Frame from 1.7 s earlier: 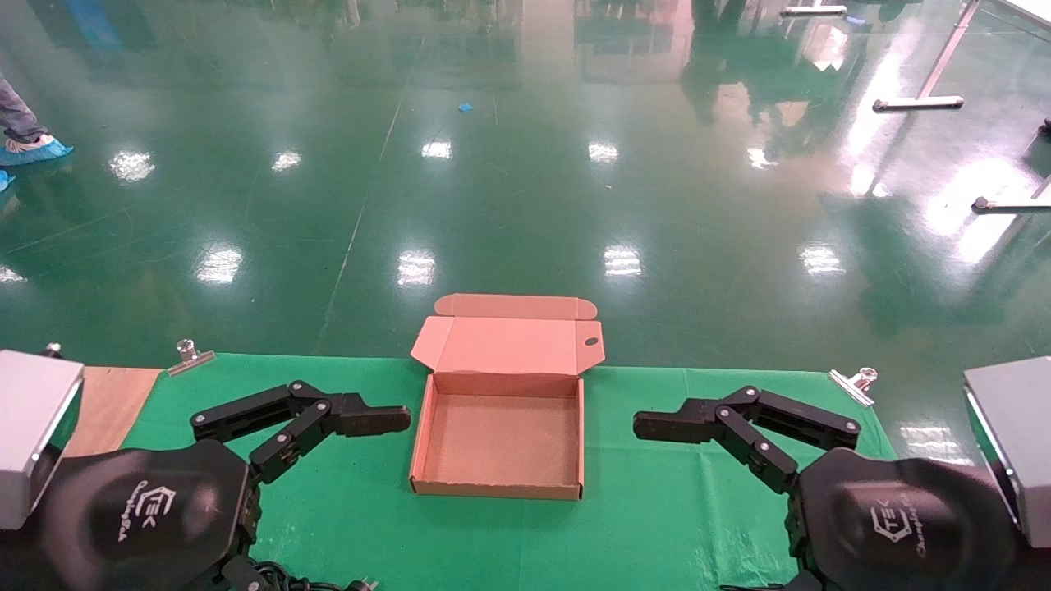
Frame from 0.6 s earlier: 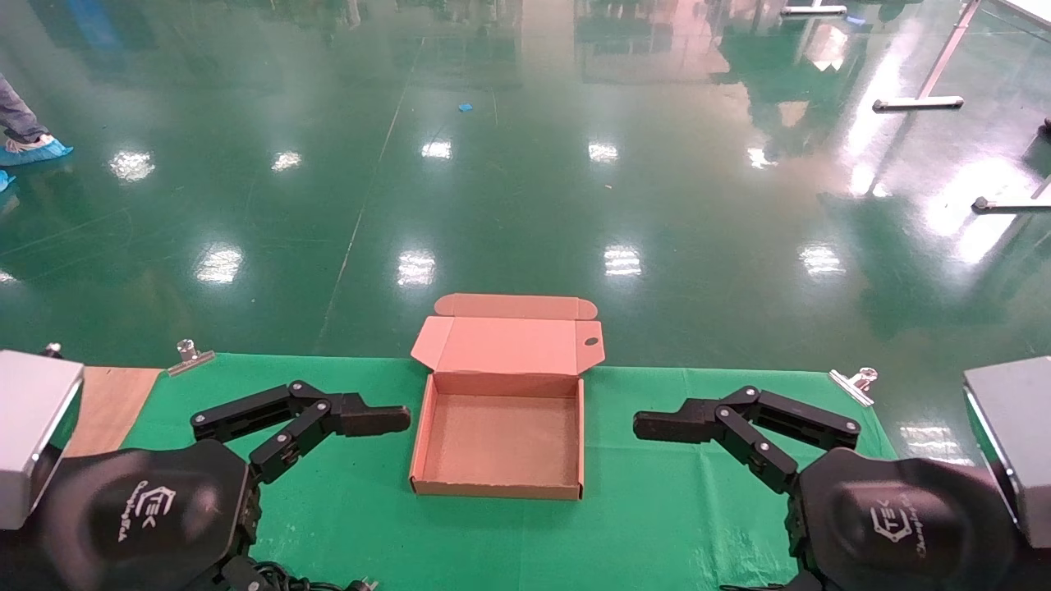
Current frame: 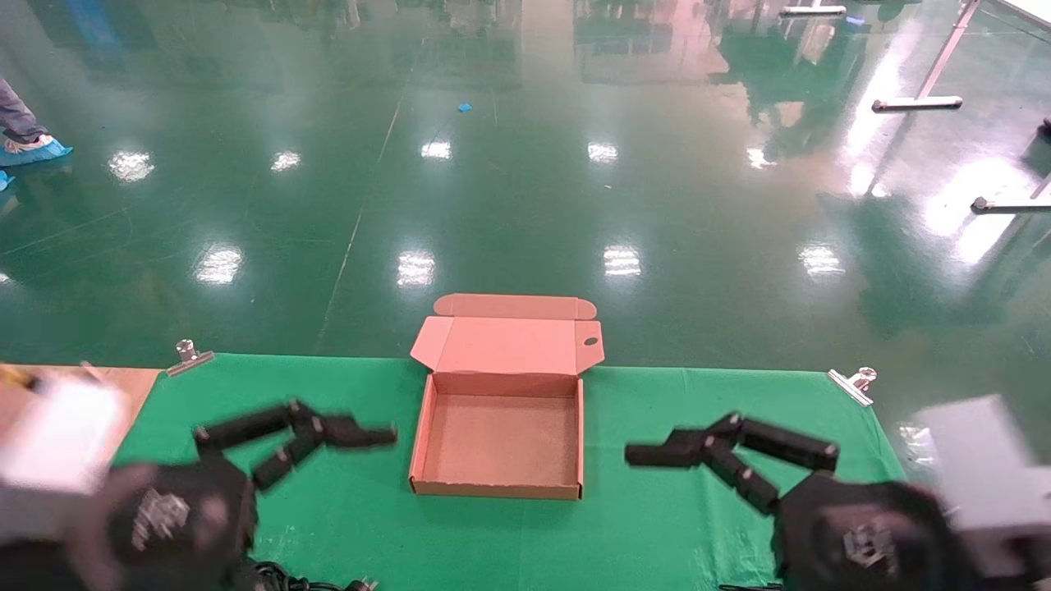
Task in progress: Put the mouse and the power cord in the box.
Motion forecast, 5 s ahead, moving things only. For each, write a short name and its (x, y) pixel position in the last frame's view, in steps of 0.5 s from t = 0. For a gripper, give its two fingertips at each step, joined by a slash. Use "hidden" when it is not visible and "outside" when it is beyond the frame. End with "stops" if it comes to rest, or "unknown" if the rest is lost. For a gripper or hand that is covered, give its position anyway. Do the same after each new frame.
black bundled power cord: (307, 588) (307, 588) (307, 588) (307, 588) (307, 588) (307, 588) (307, 588) (308, 586) (316, 563) (342, 485) (391, 379)
black wired mouse: hidden hidden hidden hidden hidden hidden hidden hidden hidden (778, 521) (607, 414)
robot's left gripper: outside/(388, 462) outside/(359, 532) outside/(321, 551) outside/(301, 554) outside/(310, 556) outside/(302, 556) outside/(304, 565) outside/(305, 582) (302, 587)/(310, 571) (322, 501)/(330, 485) (384, 387)/(390, 371)
robot's right gripper: outside/(633, 517) outside/(688, 584) outside/(732, 553) outside/(752, 553) outside/(759, 567) outside/(762, 575) outside/(768, 581) outside (769, 589)/(765, 582) (724, 480)/(722, 474) (614, 362)/(612, 355)

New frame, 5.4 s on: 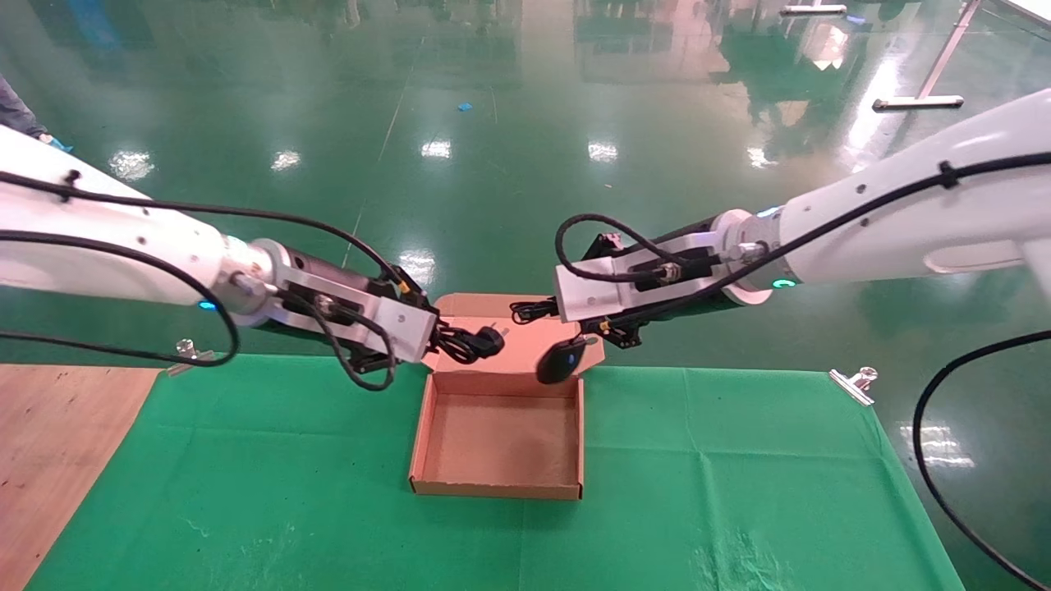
black bundled power cord: (438, 338) (502, 341) (504, 372) (505, 402) (507, 427) (509, 437) stops
black wired mouse: (560, 361) (591, 397) (613, 404) (634, 410) (637, 409) (617, 406) (553, 407) (506, 409) (511, 412) (524, 412) hidden
robot's left gripper: (429, 352)/(435, 338) (492, 351)/(497, 338) (515, 371)/(519, 360) (508, 418)/(512, 407) (511, 427)/(516, 414) (502, 430)/(510, 401) (433, 477)/(438, 414) (344, 494)/(344, 417) (312, 494)/(308, 416) stops
robot's right gripper: (565, 329)/(564, 324) (570, 330)/(569, 325) (615, 330)/(613, 324) (630, 350)/(629, 344) (630, 359)/(629, 353) (605, 352)/(603, 346) (526, 355)/(524, 350) (459, 387)/(457, 381) (453, 405)/(452, 399) (491, 405)/(489, 400) (492, 433)/(491, 428)

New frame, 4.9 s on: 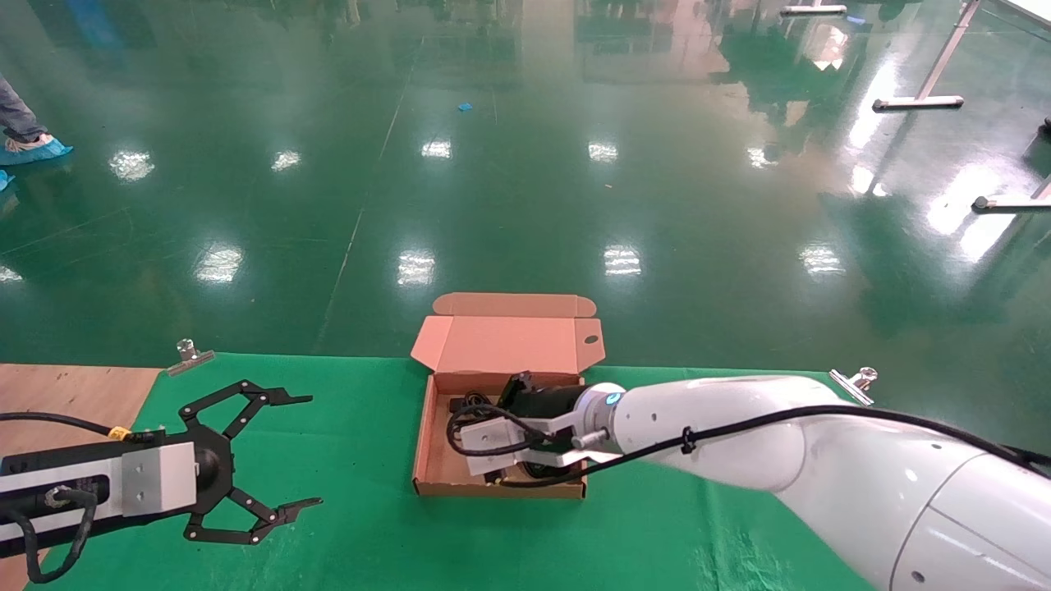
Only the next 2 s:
robot's left gripper: (310, 491)/(306, 414) (310, 491)/(306, 414) (324, 483)/(317, 403) (351, 472)/(338, 384) (371, 480)/(358, 380)
robot's right gripper: (493, 429)/(491, 424) (493, 437)/(490, 428) (496, 461)/(491, 433) (486, 517)/(492, 457) (493, 531)/(513, 451)

